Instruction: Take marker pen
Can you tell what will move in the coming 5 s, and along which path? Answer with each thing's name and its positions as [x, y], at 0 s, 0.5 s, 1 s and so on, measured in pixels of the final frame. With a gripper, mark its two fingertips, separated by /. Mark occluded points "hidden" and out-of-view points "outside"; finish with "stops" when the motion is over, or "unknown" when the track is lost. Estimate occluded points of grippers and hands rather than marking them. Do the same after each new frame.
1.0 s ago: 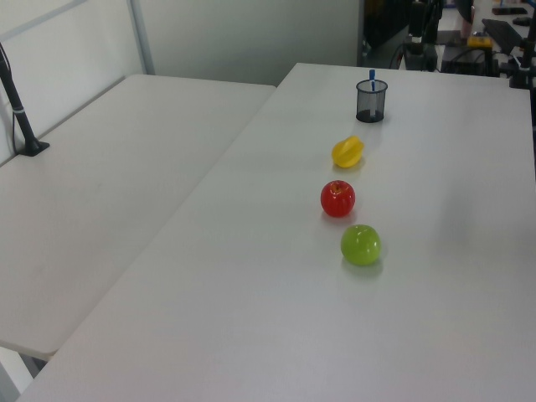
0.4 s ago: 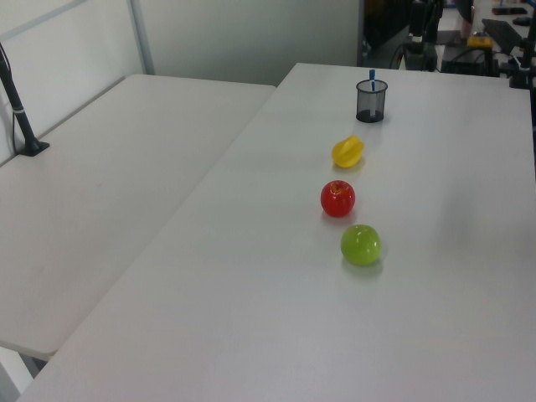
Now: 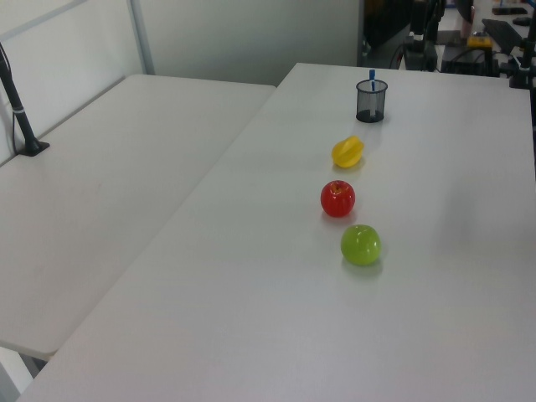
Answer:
gripper: [430, 39]/[417, 50] [429, 39]/[417, 50] [429, 38]/[417, 49] [414, 34]/[400, 45] [396, 44]/[380, 55] [387, 40]/[367, 50] [390, 44]/[368, 49] [390, 54]/[370, 58] [377, 65]/[363, 68] [371, 70]/[362, 72] [369, 72]/[364, 73]

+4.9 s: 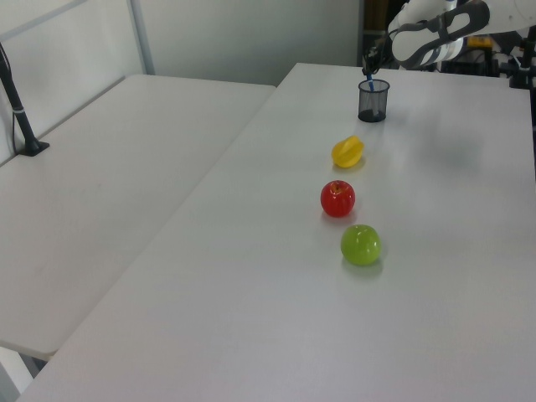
blue and white marker pen: [372, 94] [373, 92] [368, 60] [363, 63] [377, 101] [382, 146] [397, 166] [417, 177] [429, 190] [426, 203] [426, 204]
gripper: [369, 72]/[364, 73] [368, 70]/[364, 71] [364, 33]/[360, 33] [351, 36]/[347, 37] [355, 82]/[352, 83] [354, 133]/[353, 135] [362, 161]/[362, 164] [396, 168]/[396, 171] [399, 183]/[399, 185] [398, 184]/[395, 193] [393, 165]/[386, 180]

